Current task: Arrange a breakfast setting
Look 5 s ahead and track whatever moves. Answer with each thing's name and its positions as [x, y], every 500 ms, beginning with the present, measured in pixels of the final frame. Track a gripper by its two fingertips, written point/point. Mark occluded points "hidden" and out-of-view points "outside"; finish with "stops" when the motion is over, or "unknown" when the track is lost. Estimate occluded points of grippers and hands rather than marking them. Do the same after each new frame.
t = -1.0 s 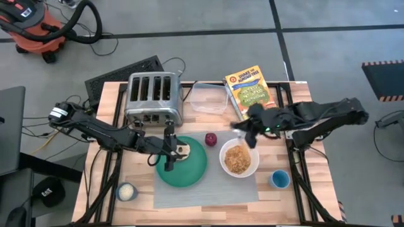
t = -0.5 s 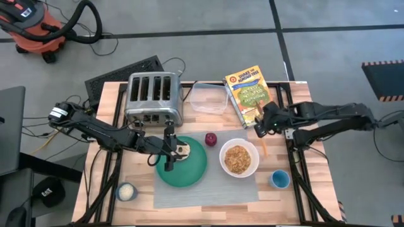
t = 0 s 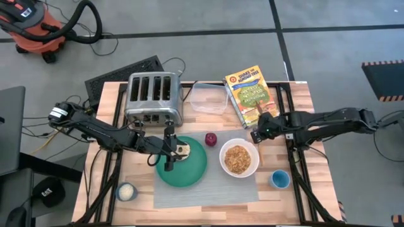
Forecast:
spoon with orange handle: [259, 148] [258, 154] [259, 156] stops
robot's left gripper: [187, 146]/[187, 155] [188, 146]/[188, 155] [188, 145]/[188, 155] [188, 145]/[188, 154] [188, 145]/[188, 154] [188, 143]/[188, 148] [170, 134]/[170, 134] [160, 131]/[160, 131] [155, 130]/[155, 130] [159, 135]/[159, 135] [159, 135]/[159, 135]
robot's right gripper: [257, 135]/[258, 135] [257, 142]/[257, 142] [257, 145]/[258, 145] [256, 146]/[260, 145] [259, 141]/[263, 139] [247, 126]/[249, 124] [242, 125]/[242, 125] [251, 126]/[251, 125] [256, 130]/[256, 130] [252, 131]/[252, 130] [251, 132]/[251, 132]

